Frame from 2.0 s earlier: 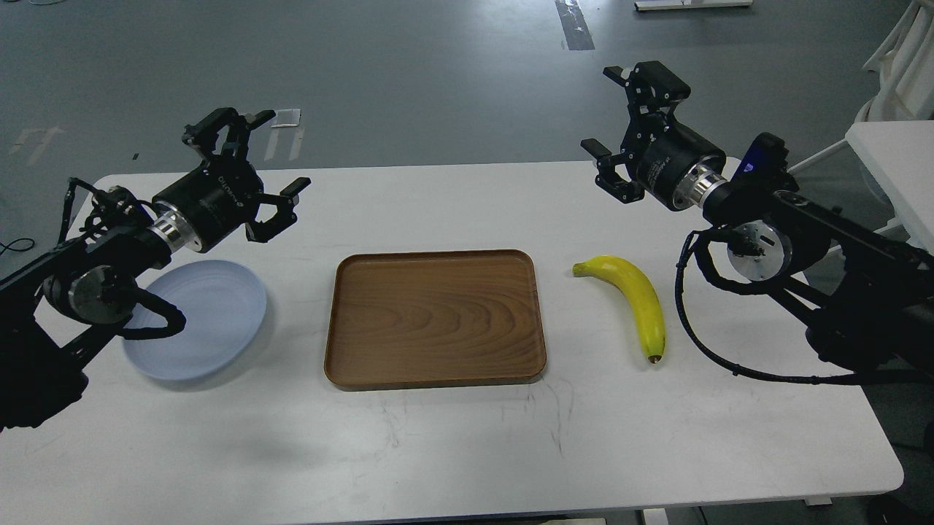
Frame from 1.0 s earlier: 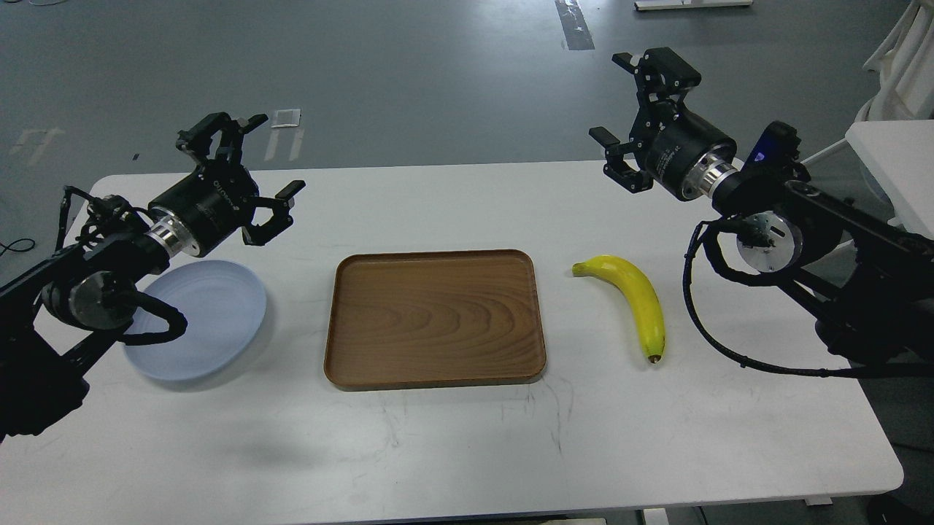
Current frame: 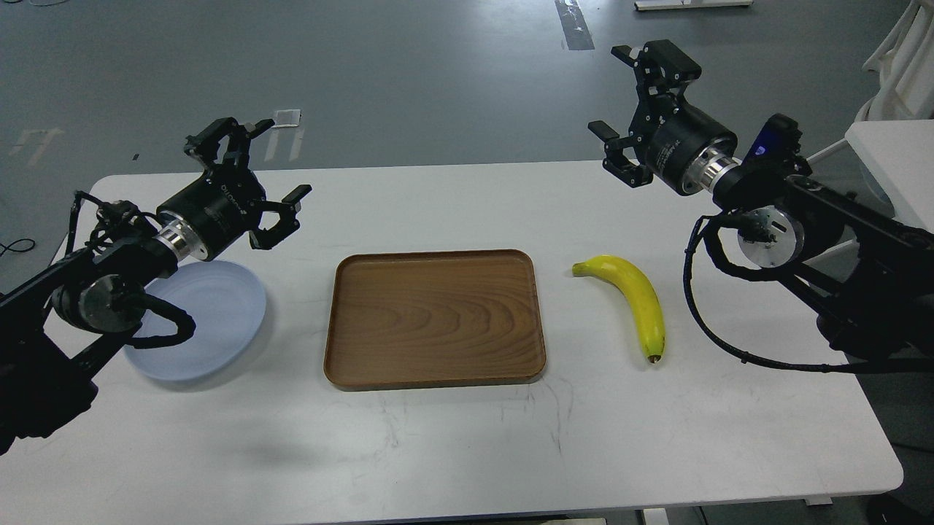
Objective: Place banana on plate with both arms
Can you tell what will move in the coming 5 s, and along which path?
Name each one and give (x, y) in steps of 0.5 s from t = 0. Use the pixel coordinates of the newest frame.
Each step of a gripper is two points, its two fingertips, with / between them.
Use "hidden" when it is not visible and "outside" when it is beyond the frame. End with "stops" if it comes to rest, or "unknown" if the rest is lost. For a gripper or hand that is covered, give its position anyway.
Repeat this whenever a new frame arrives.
robot's left gripper: (264, 117)/(302, 176) (266, 118)/(304, 176) (261, 110)/(285, 169) (305, 89)/(280, 120) (305, 192)/(260, 189) (195, 196)/(142, 197) (182, 235)/(130, 232) (138, 280)/(81, 275) (151, 301)/(97, 302) (150, 313)/(110, 316) (131, 324)/(131, 324)
robot's right gripper: (618, 50)/(594, 119) (621, 49)/(597, 119) (623, 52)/(599, 122) (634, 52)/(610, 122) (650, 53)/(626, 122) (656, 47)/(631, 117) (660, 49)/(635, 119) (663, 47)/(638, 117) (672, 46)/(647, 116) stops

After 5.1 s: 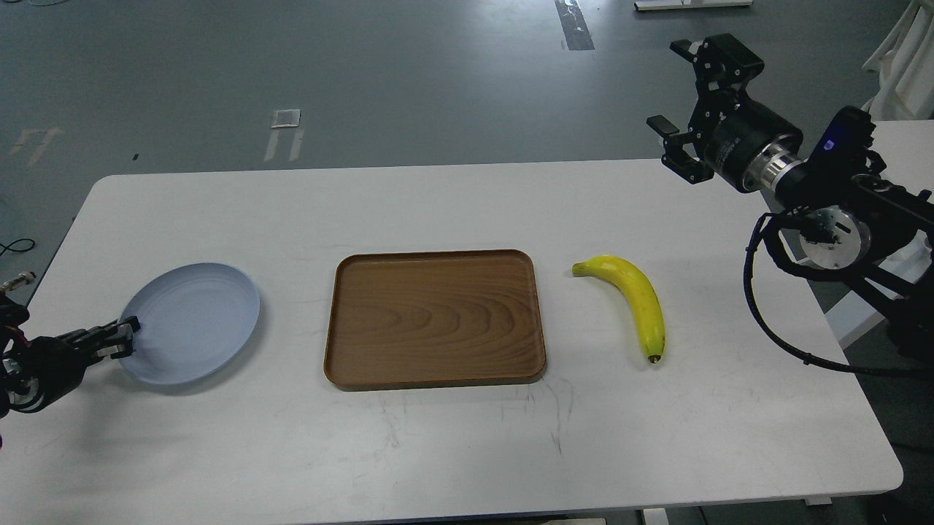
light blue plate: (188, 324) (194, 312) (201, 297) (220, 275) (297, 232) (399, 232) (437, 279) (433, 305) (427, 307) (423, 314) (423, 314)
robot's left gripper: (131, 323)/(131, 323) (133, 316)/(133, 316) (143, 309)/(143, 309) (150, 270)/(150, 270) (243, 219)/(243, 219) (361, 213)/(361, 213) (394, 245)/(394, 245) (388, 267)/(388, 267) (389, 269)/(380, 268) (387, 264)/(350, 258) (367, 151)/(332, 163)

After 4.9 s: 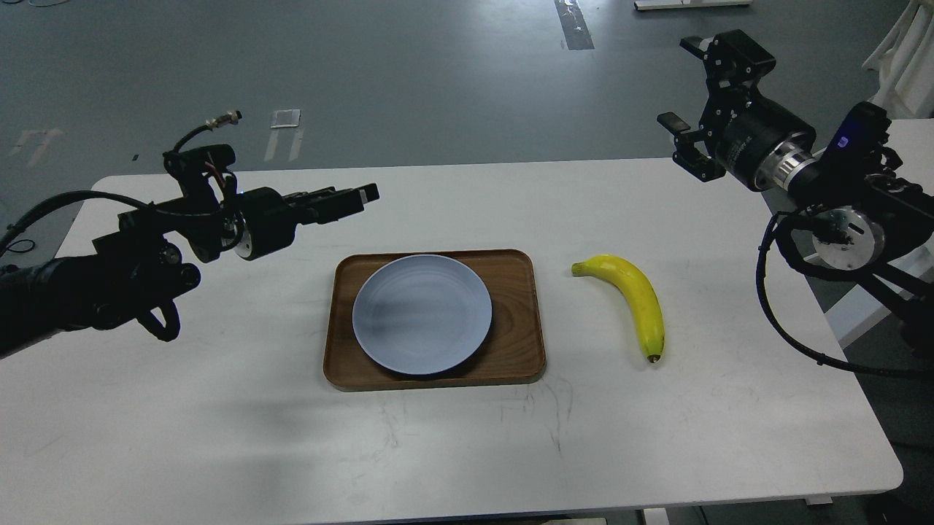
robot's left gripper: (373, 173)/(336, 181) outside/(307, 43) (309, 46)/(338, 115) (304, 79)/(335, 142) (293, 70)/(328, 133) (289, 72)/(324, 135) (286, 85)/(319, 147) (288, 87)/(321, 149) (288, 86)/(321, 148) stops
robot's right gripper: (688, 40)/(664, 111) (688, 36)/(664, 108) (683, 41)/(656, 112) (666, 78)/(642, 145) (649, 77)/(644, 134) (652, 165)/(687, 175) (658, 240)/(702, 229) (662, 267)/(706, 255) (652, 272)/(695, 260) (653, 277)/(697, 265) (628, 277)/(672, 262)

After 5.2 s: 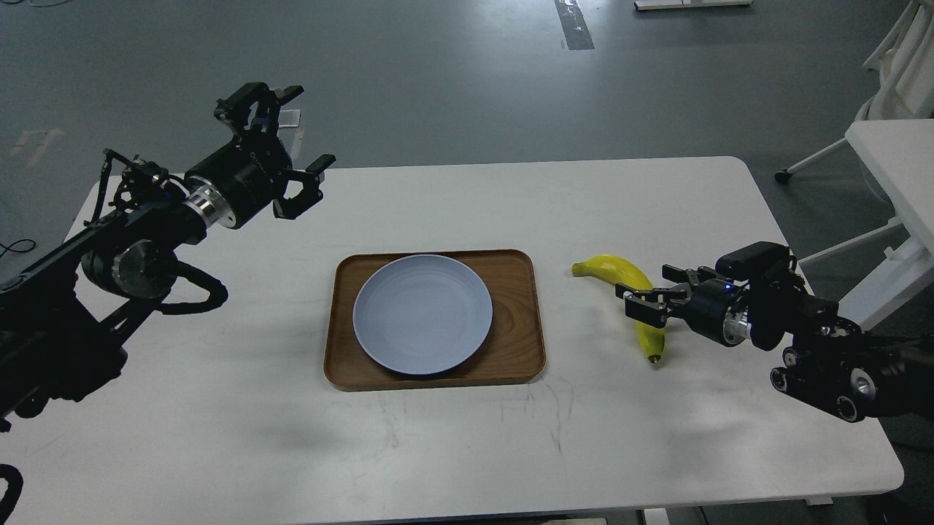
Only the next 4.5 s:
yellow banana: (633, 296) (639, 295) (642, 277) (622, 236) (528, 228) (479, 255) (437, 280) (430, 295) stops
robot's left gripper: (293, 83)/(327, 146) (297, 83)/(330, 146) (296, 87)/(329, 149) (297, 85)/(330, 148) (302, 82)/(335, 145) (295, 79)/(329, 142) (294, 78)/(328, 141) (289, 76)/(324, 139) (278, 70)/(315, 133) (281, 73)/(318, 136)
robot's right gripper: (620, 290)/(663, 275) (630, 302)/(645, 296) (652, 295)/(652, 295) (635, 228)/(635, 228) (528, 228)/(528, 228) (443, 274)/(443, 274) (441, 289)/(475, 253) (423, 201)/(469, 178) (582, 62)/(594, 114) (621, 64)/(620, 125)

